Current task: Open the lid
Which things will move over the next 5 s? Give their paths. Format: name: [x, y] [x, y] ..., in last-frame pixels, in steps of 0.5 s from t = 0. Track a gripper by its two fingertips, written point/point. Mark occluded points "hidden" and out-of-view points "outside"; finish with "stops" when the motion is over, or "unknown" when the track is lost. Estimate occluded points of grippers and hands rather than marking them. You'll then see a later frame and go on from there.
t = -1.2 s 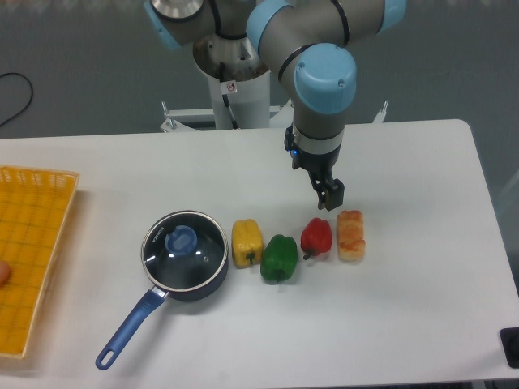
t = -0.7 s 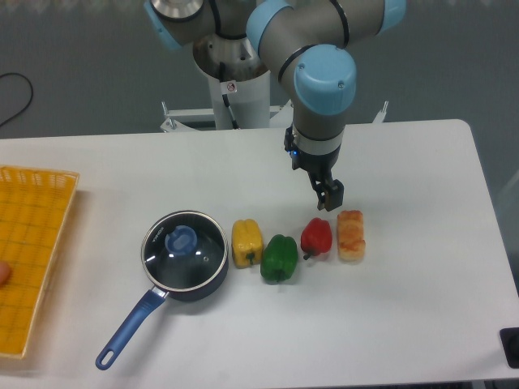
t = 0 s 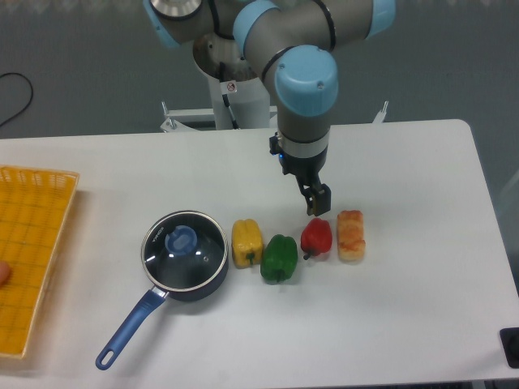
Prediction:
gripper: [313, 212]/[290, 175] [294, 219]/[271, 182] [247, 237]/[227, 200] [215, 242]/[196, 205] [191, 251]/[174, 213] [186, 257]/[171, 219] [189, 264]/[174, 226] [192, 265]/[178, 226] [192, 262]/[178, 223] [192, 263]/[178, 226] [189, 262]/[178, 230]

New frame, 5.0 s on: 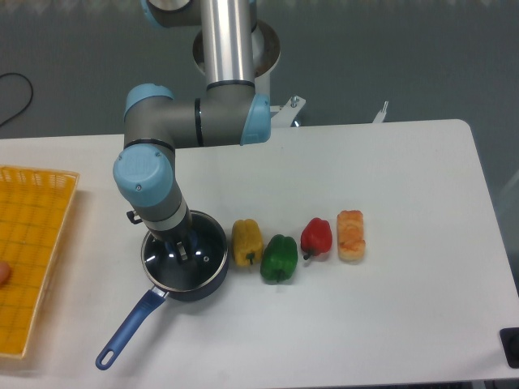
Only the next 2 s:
gripper: [189, 262]/[178, 230] [189, 259]/[179, 233] [188, 257]/[179, 235] [187, 256]/[179, 236] [195, 254]/[188, 234]

